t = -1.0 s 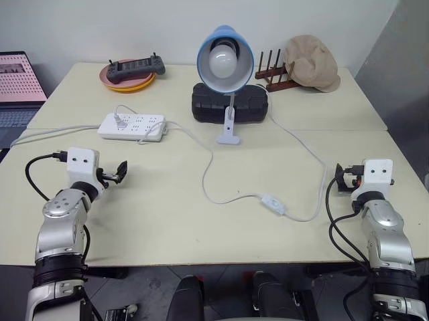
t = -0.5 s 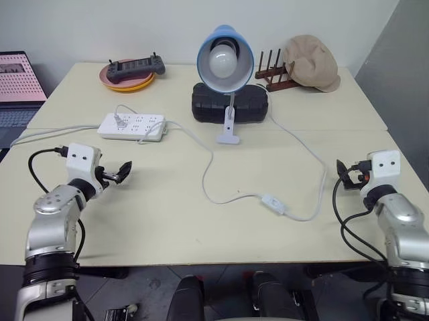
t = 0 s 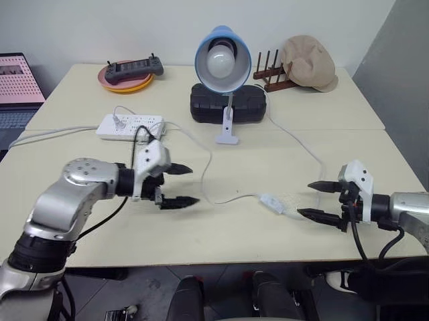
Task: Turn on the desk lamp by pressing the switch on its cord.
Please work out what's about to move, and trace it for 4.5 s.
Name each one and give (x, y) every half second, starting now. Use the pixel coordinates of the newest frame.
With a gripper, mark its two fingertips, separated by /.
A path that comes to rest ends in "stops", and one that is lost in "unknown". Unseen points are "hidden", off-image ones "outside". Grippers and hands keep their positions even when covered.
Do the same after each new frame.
white inline cord switch: (273, 204) (273, 204) (273, 204) (272, 199) (253, 168) (246, 169) (244, 170) (244, 169) (244, 168) (249, 162)
left gripper: (193, 171)/(200, 200) (209, 175)/(212, 208) (217, 175)/(218, 207) (219, 179)/(222, 207) (234, 184)/(244, 190) (242, 173)/(250, 173) (245, 171)/(250, 168) (245, 171)/(248, 169) (236, 172)/(243, 171) (196, 174)/(212, 183)
right gripper: (307, 185)/(296, 210) (290, 194)/(281, 215) (276, 198)/(268, 214) (276, 195)/(270, 207) (258, 164)/(251, 176) (250, 166)/(245, 179) (249, 166)/(242, 179) (248, 166)/(241, 179) (248, 165)/(241, 178) (251, 159)/(245, 169)

